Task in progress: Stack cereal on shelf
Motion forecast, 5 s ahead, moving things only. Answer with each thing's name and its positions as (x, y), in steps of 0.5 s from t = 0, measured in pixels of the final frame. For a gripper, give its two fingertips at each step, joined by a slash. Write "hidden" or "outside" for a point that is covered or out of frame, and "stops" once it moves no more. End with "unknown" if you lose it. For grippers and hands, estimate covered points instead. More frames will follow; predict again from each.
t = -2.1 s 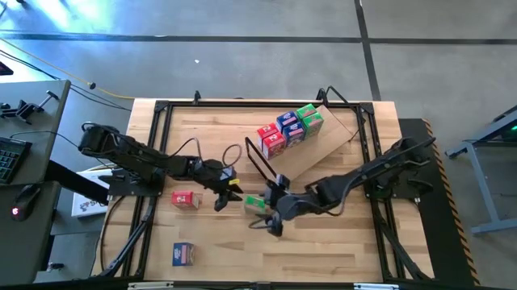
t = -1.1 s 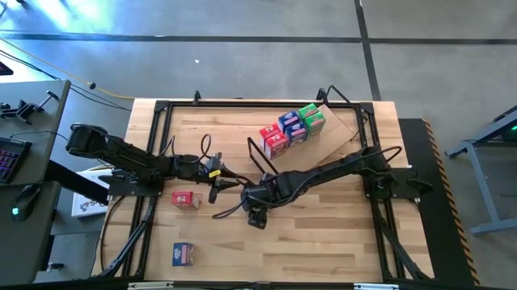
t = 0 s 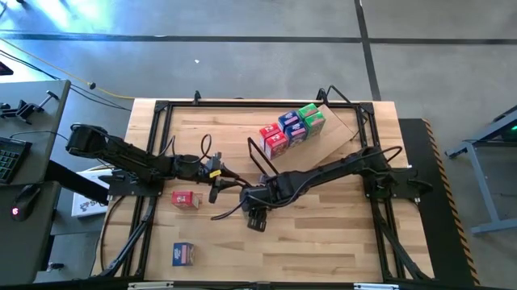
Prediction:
green cereal box: hidden (243, 227) (243, 253) (243, 252) (243, 252) (243, 252) (242, 252) (241, 254) (240, 258) stops
robot's left gripper: (240, 178)/(239, 184) (240, 178)/(239, 185) (233, 190)/(232, 196) (219, 238)/(218, 240) (220, 264)/(220, 264) (225, 263)/(225, 263) (228, 266)/(228, 266) (230, 268)/(230, 268) (229, 269)/(229, 269) (230, 264)/(230, 264) (233, 254)/(233, 254)
robot's right gripper: (251, 212)/(253, 202) (246, 217)/(247, 206) (253, 227)/(255, 211) (259, 258)/(259, 253) (259, 262)/(259, 262) (255, 257)/(255, 257) (254, 263)/(254, 262) (252, 267)/(252, 266) (248, 271)/(248, 271) stops

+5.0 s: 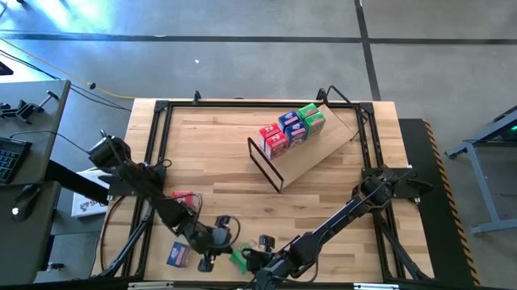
green cereal box: (242, 258) (242, 255) (245, 241) (246, 237) (246, 237) (245, 239) (244, 241) (244, 241) (244, 241) hidden hidden
robot's left gripper: (233, 254)/(233, 254) (233, 248)/(233, 248) (238, 240)/(238, 240) (236, 232)/(236, 233) (236, 230)/(235, 234) (235, 234)/(234, 237) (229, 225)/(227, 230) (226, 219)/(224, 225) (230, 211)/(228, 218) stops
robot's right gripper: (247, 267)/(247, 267) (245, 262)/(245, 262) (250, 255)/(250, 255) (253, 246)/(253, 246) (255, 243)/(257, 240) (256, 250)/(261, 240) (254, 255)/(261, 237) (239, 249)/(245, 229) (237, 258)/(241, 238) (232, 264)/(236, 238) (235, 252)/(243, 228)

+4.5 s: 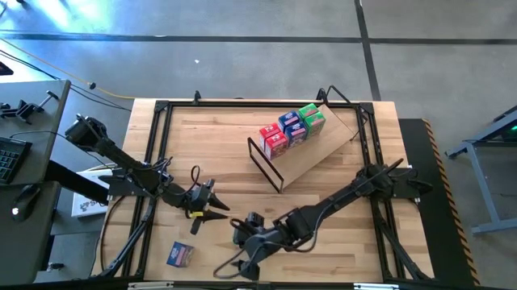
green cereal box: hidden hidden (244, 241) (244, 241) (243, 241) (247, 234) (273, 197) (300, 161) (318, 138) stops
robot's left gripper: (229, 211)/(228, 218) (229, 213)/(227, 219) (229, 213)/(227, 219) (229, 213)/(227, 219) (229, 211)/(228, 218) (227, 199)/(225, 206) (223, 180)/(222, 187) (225, 168)/(223, 175) (225, 163)/(224, 169) stops
robot's right gripper: (232, 264)/(236, 238) (235, 252)/(243, 228) (238, 251)/(245, 227) (241, 251)/(247, 231) (241, 246)/(244, 234) (239, 239)/(240, 230) (270, 186)/(270, 176) (317, 145)/(316, 135) (320, 149)/(318, 141) (319, 147)/(318, 138) (319, 143)/(319, 129)

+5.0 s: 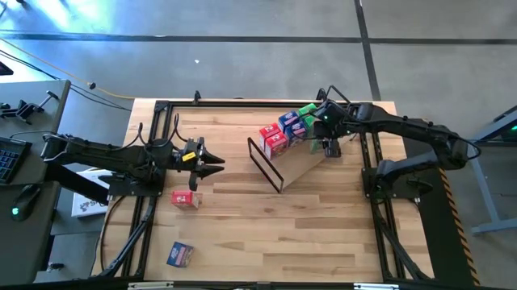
robot's left gripper: (225, 162)/(225, 168) (230, 162)/(229, 166) (233, 170)/(233, 170) (233, 170)/(233, 170) (233, 170)/(233, 170) (232, 172)/(232, 172) (214, 185)/(214, 185) (187, 218)/(188, 219) (179, 245)/(189, 251) (170, 255)/(185, 261) (169, 256)/(185, 262)
robot's right gripper: (319, 143)/(319, 129) (322, 149)/(325, 143) (321, 154)/(321, 154) (320, 147)/(320, 147) (324, 147)/(324, 147) (323, 144)/(323, 144) (312, 150)/(312, 150) (310, 153)/(310, 153) stops

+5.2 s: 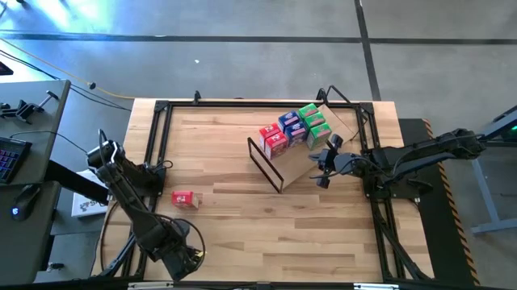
blue cereal box: hidden hidden hidden (236, 210) (254, 210) (271, 209) (267, 215) (265, 217) (265, 217) hidden hidden
robot's left gripper: (169, 256)/(184, 262) (167, 256)/(183, 262) (177, 253)/(187, 259) (220, 210)/(223, 219) (251, 194)/(251, 203) (261, 202)/(261, 212) (262, 205)/(262, 218) (265, 203)/(264, 218) (259, 212)/(257, 225) (252, 196)/(250, 209) (247, 191)/(245, 204)
robot's right gripper: (308, 157)/(308, 157) (307, 158)/(307, 158) (307, 160)/(307, 160) (305, 182)/(306, 175) (308, 193)/(307, 182) (307, 193)/(307, 182) (307, 195)/(307, 183) (302, 199)/(302, 184) (288, 215)/(287, 199) (272, 225)/(274, 208) (263, 228)/(267, 208)

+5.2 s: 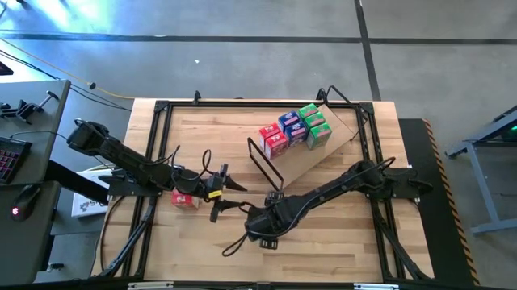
blue cereal box: hidden hidden hidden hidden (318, 185) (319, 171) (311, 156) (303, 149) (302, 148) (303, 150) (302, 153)
blue cereal box: (289, 123) (289, 123) (289, 123) (289, 123) (289, 123) (289, 123) (289, 123) (289, 123) (289, 123) (287, 122) (277, 118)
robot's left gripper: (247, 192)/(245, 205) (247, 193)/(245, 206) (246, 193)/(244, 206) (246, 193)/(244, 206) (247, 192)/(245, 205) (249, 187)/(247, 199) (251, 179)/(250, 186) (250, 181)/(249, 185) (249, 183)/(249, 187) (249, 183)/(249, 185) (251, 181)/(251, 181)
robot's right gripper: (264, 229)/(267, 210) (265, 226)/(267, 215) (267, 222)/(267, 212) (296, 225)/(294, 216) (320, 202)/(320, 194) (323, 176)/(322, 168) (314, 162)/(312, 155) (306, 155)/(304, 147) (304, 150)/(302, 138) (306, 156)/(306, 150) (301, 162)/(302, 160)

